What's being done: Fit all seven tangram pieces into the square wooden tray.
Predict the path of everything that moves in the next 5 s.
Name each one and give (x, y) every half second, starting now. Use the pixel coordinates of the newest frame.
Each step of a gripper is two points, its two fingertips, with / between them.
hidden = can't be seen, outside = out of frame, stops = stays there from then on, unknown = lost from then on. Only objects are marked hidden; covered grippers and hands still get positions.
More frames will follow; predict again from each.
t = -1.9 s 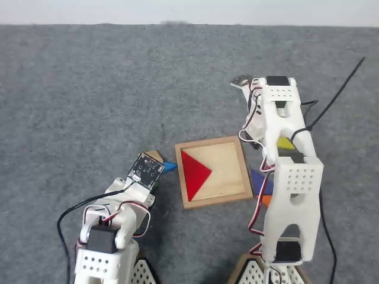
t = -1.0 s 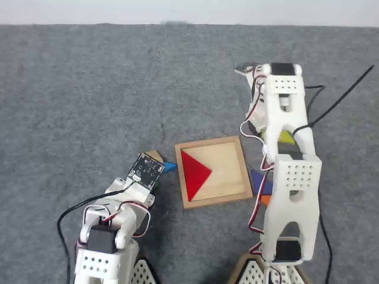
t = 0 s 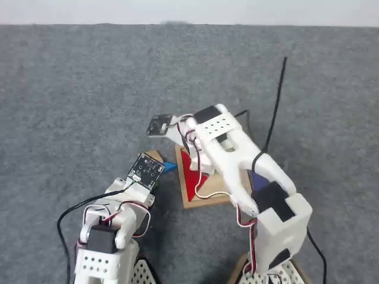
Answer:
right gripper: (205, 165)/(218, 149) (208, 167)/(214, 146) (208, 161)/(216, 140) (200, 147)/(218, 134) (201, 160)/(211, 151) (208, 154)/(217, 148) (203, 151)/(211, 145) (245, 171)/(255, 167) (268, 199)/(285, 189) (273, 201)/(289, 194) (257, 185)/(272, 181)

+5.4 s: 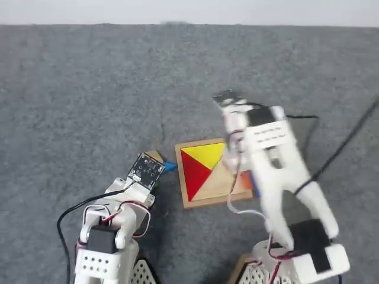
orange parallelogram: (249, 174) (227, 171) (219, 170) (217, 169) (220, 167) (225, 167) (230, 169) (231, 172) (227, 175) (221, 177) (217, 179)
right gripper: (240, 171)/(256, 167) (219, 169)/(234, 166) (211, 169)/(226, 166) (209, 168)/(224, 165) (213, 164)/(228, 163) (216, 162)/(233, 161) (220, 155)/(238, 154) (223, 165)/(237, 162) (221, 173)/(232, 170) (216, 174)/(225, 170) (214, 171)/(223, 167)

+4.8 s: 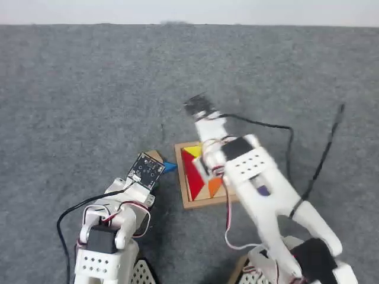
orange parallelogram: (217, 179) (217, 180) (216, 185) hidden hidden (215, 188) (208, 191) hidden (208, 191) stops
left gripper: (143, 164)/(149, 167) (143, 164)/(149, 167) (143, 164)/(149, 167) (143, 164)/(149, 167) (143, 164)/(149, 167) (143, 164)/(149, 167) (143, 164)/(149, 167) (143, 164)/(149, 167) (143, 164)/(149, 167) (143, 164)/(149, 167) (125, 169)/(139, 175)
right gripper: (211, 169)/(220, 166) (220, 174)/(227, 170) (221, 186)/(229, 182) (207, 195)/(214, 189) (215, 186)/(222, 180) (221, 186)/(228, 181) (207, 192)/(215, 187) (219, 189)/(226, 184) (244, 178)/(252, 174) (254, 178)/(262, 176) (279, 185)/(287, 184)

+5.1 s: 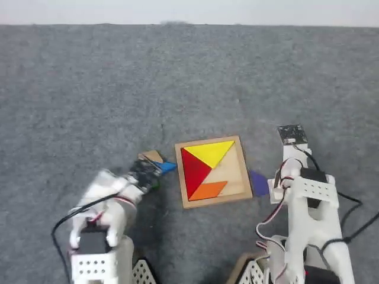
tan small triangle: (152, 156) (152, 156) (152, 156) (154, 155) (156, 154) (156, 154) (158, 152) (164, 152) (190, 164) (216, 176) (215, 177)
blue small triangle: (164, 167) (164, 167) (164, 167) (166, 167) (170, 168) (171, 169) (171, 170) (171, 171) hidden hidden hidden
left gripper: (120, 170)/(136, 177) (98, 145)/(121, 164) (126, 143)/(142, 164) (144, 145)/(154, 163) (150, 147)/(155, 162) (154, 149)/(156, 162) (154, 146)/(157, 158) (160, 146)/(162, 157) (187, 158)/(189, 169) (214, 170)/(216, 180) (214, 164)/(217, 178)

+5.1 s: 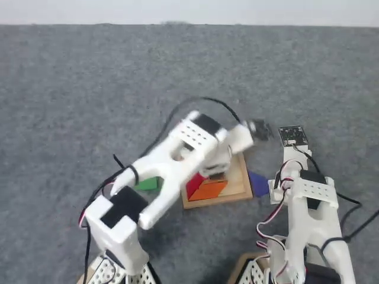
green square: (147, 179) (147, 179) (147, 179) (149, 175) (150, 171) (150, 171) (150, 171) hidden (151, 170) stops
left gripper: (214, 163)/(217, 177) (156, 153)/(165, 167) (137, 167)/(145, 188) (136, 164)/(143, 183) (136, 160)/(142, 177) (135, 154)/(143, 172) (146, 161)/(153, 181) (147, 161)/(155, 182) (142, 163)/(151, 184) (140, 164)/(150, 185) (140, 165)/(150, 186)

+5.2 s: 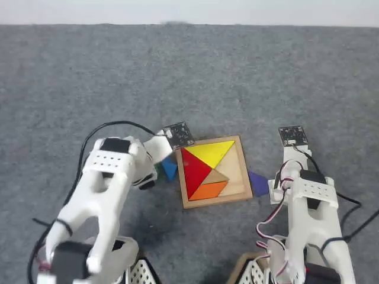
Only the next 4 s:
green square: (150, 170) (148, 169) hidden hidden hidden hidden hidden (228, 168) (228, 168)
left gripper: (140, 165)/(150, 187) (144, 159)/(153, 179) (143, 159)/(152, 179) (155, 154)/(162, 173) (199, 157)/(211, 175) (221, 159)/(235, 176) (223, 160)/(238, 176) (221, 159)/(239, 177) (222, 151)/(243, 168)
right gripper: (284, 189)/(293, 188) (284, 189)/(293, 188) (284, 189)/(293, 188) (284, 189)/(293, 188) (296, 185)/(304, 185) (303, 181)/(312, 182) stops

